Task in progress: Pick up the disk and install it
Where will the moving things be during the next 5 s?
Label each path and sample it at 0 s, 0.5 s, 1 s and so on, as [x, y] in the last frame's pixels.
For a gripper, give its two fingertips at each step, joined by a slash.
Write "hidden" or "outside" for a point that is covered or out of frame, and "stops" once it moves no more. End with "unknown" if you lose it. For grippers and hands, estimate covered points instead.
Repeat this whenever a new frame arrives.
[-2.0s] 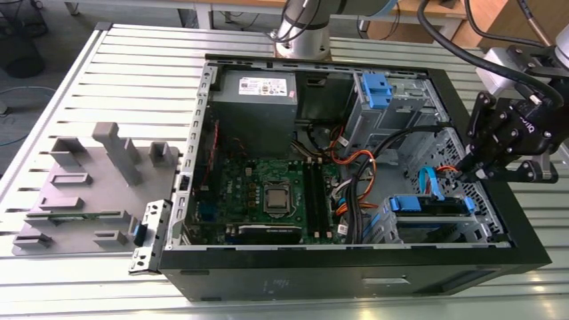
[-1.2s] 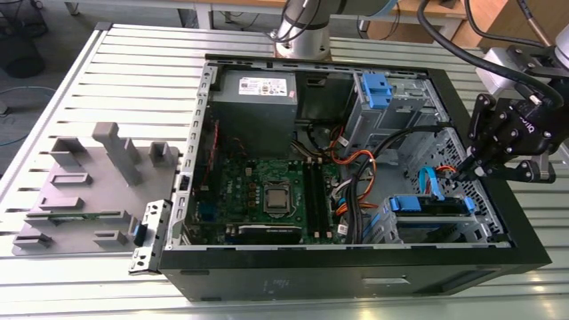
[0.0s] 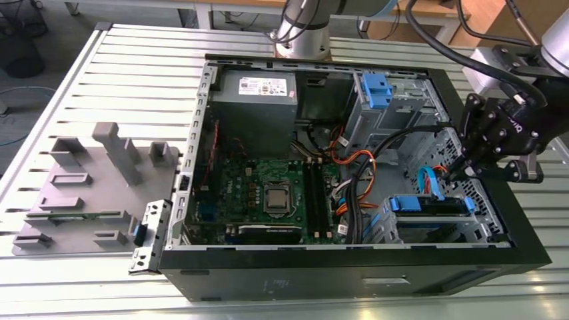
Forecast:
black robot gripper: [443, 174]/[446, 180] [442, 176]/[446, 182] [445, 182]/[448, 187] [447, 188]/[451, 193] [449, 194]/[453, 198] [451, 195]/[454, 200] stops

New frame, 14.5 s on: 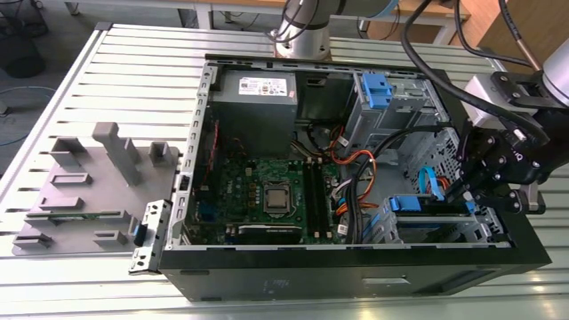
black robot gripper: [442, 196]/[445, 201] [442, 197]/[445, 201] [441, 197]/[445, 201] [441, 197]/[445, 202] [441, 196]/[445, 202] [441, 195]/[446, 203] [442, 193]/[446, 204] [442, 192]/[447, 205] [444, 190]/[449, 205] [446, 188]/[452, 204] [448, 186]/[454, 202]

